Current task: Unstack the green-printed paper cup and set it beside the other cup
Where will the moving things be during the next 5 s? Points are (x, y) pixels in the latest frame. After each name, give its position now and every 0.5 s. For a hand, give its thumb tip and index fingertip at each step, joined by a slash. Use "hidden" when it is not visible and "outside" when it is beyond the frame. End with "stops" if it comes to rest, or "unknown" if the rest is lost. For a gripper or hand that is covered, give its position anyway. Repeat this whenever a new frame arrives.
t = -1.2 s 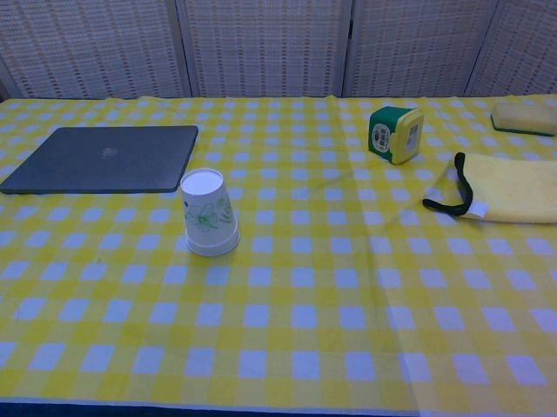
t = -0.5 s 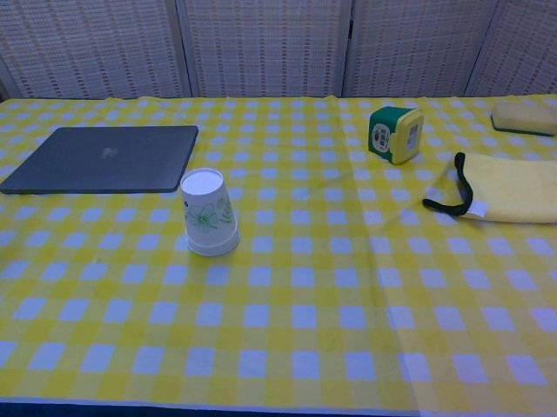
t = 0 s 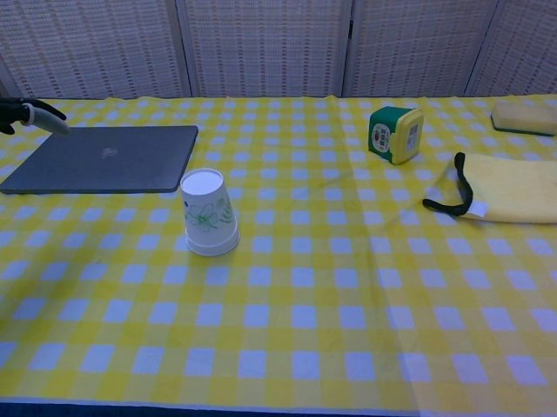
green-printed paper cup: (208, 208) (208, 208) (208, 208) (208, 208) (207, 209) (206, 209) (207, 207) (196, 176) (146, 149) (107, 163) (99, 193)
five-fingered robot hand: (0, 209)/(68, 132) (77, 200)/(147, 137) (140, 203)/(203, 153) (169, 207)/(223, 167) (177, 203)/(221, 173) (181, 198)/(215, 174) (183, 195)/(216, 171) (170, 164)/(205, 139) (116, 136)/(155, 108) (74, 152)/(111, 124) (67, 184)/(101, 157)

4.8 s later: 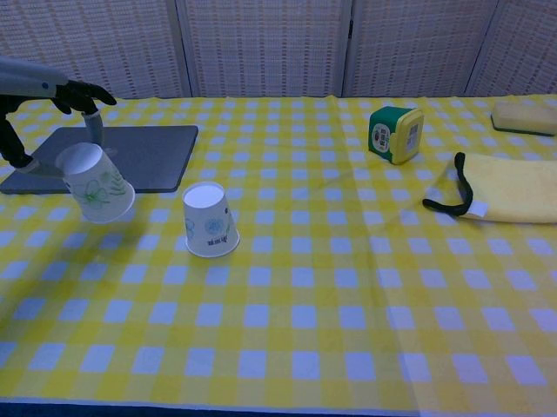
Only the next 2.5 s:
green-printed paper cup: (96, 183) (104, 208) (111, 216) stops
five-fingered robot hand: (64, 174)/(97, 147) (73, 198)/(105, 171) (80, 206)/(120, 172) (70, 188)/(124, 132) outside outside

